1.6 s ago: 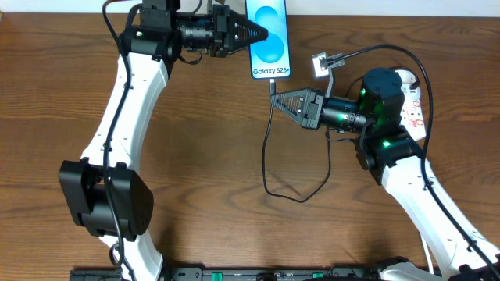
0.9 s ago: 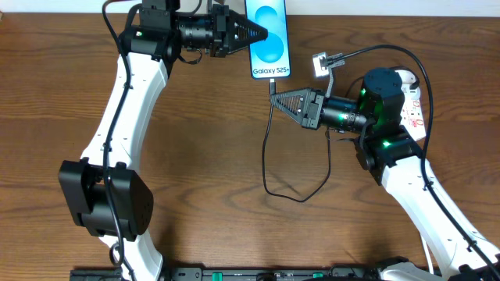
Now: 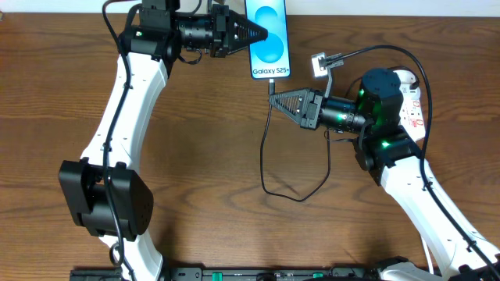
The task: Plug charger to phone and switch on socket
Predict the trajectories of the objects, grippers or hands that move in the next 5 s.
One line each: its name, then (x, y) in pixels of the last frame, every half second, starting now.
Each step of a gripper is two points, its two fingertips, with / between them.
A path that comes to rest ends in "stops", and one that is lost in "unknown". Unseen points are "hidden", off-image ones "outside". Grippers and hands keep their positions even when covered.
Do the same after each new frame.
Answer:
blue-screen Galaxy phone: (268, 37) (268, 37) (269, 37) (271, 38) (271, 39) (270, 37) (270, 37) (270, 38) (259, 52) (247, 66) (246, 82)
black charger cable: (309, 140) (309, 140) (309, 141) (310, 141) (310, 141) (310, 140) (309, 140) (310, 140) (307, 144) (305, 148) (305, 155)
robot's left gripper: (267, 34)/(267, 34) (267, 35)/(267, 34) (270, 36)/(271, 36) (271, 37)/(271, 36) (271, 37)/(271, 36) (270, 35)/(271, 35) (270, 35)/(270, 35) (271, 37)/(271, 36) (273, 37)/(274, 37) (246, 65)/(247, 64) (245, 90)/(246, 89)
robot's right gripper: (271, 98)/(271, 98) (271, 98)/(271, 98) (271, 99)/(271, 99) (276, 99)/(276, 99) (276, 98)/(276, 98) (277, 95)/(277, 95) (275, 93)/(275, 93) (277, 87)/(279, 87) (276, 92)/(287, 95) (275, 106)/(293, 113) (292, 120)/(318, 134)

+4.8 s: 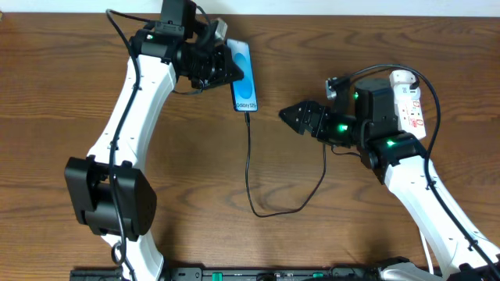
blue-screen Galaxy phone: (242, 76) (251, 93) (260, 110) (269, 126) (266, 122) (266, 124) stops
black charger cable: (302, 152) (310, 158) (317, 164) (325, 169) stops
robot's left gripper: (241, 74)/(242, 74) (255, 107)/(256, 106) (269, 125)/(270, 125) (269, 125)/(270, 125) (267, 120)/(268, 120) (267, 124)/(270, 123) (261, 125)/(272, 122) (250, 127)/(266, 124) (230, 125)/(257, 122) (181, 66)/(217, 62) (178, 66)/(215, 62)
robot's right gripper: (281, 113)/(303, 123) (303, 123)/(333, 139) (312, 127)/(344, 143) (315, 128)/(347, 144) (315, 128)/(347, 144) (315, 128)/(347, 145) (315, 130)/(348, 146) (321, 136)/(353, 152) (344, 135)/(379, 153) (406, 111)/(438, 137) (430, 99)/(458, 126)

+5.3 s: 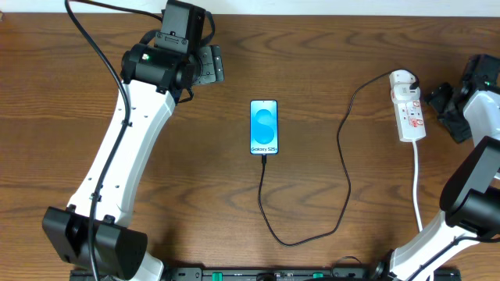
robot's right gripper: (434, 102)/(457, 131) (427, 98)/(446, 128) (421, 102)/(438, 132) (419, 103)/(437, 133) (419, 102)/(436, 132) (418, 102)/(435, 133) (411, 105)/(427, 135) (416, 115)/(436, 148) (382, 117)/(413, 146) (341, 154)/(379, 172) (343, 154)/(382, 172)

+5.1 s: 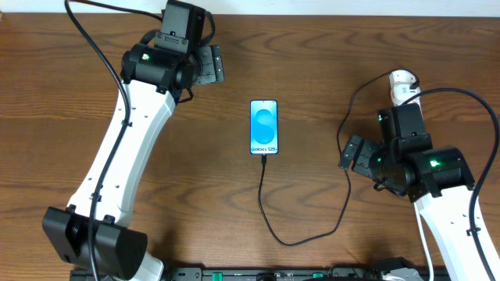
robot's left gripper: (178, 66)/(214, 62) (178, 66)/(215, 62) (178, 66)/(214, 62) (178, 66)/(215, 62) (178, 66)/(215, 62) (178, 66)/(215, 62) (178, 66)/(214, 62) (178, 68)/(214, 64) (171, 113)/(206, 111) (156, 143)/(193, 139) (147, 159)/(182, 160)
robot's right gripper: (344, 154)/(383, 171) (339, 138)/(377, 145) (358, 155)/(396, 158) (361, 158)/(401, 159) (362, 160)/(405, 159) stops

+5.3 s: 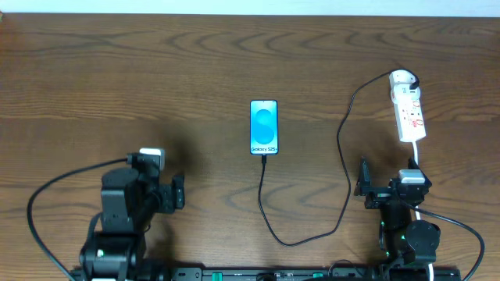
robot's left gripper: (148, 170)/(182, 174) (146, 175)/(181, 181) (143, 165)/(180, 171) (143, 156)/(180, 161) (138, 159)/(174, 161) (134, 160)/(170, 160) stops

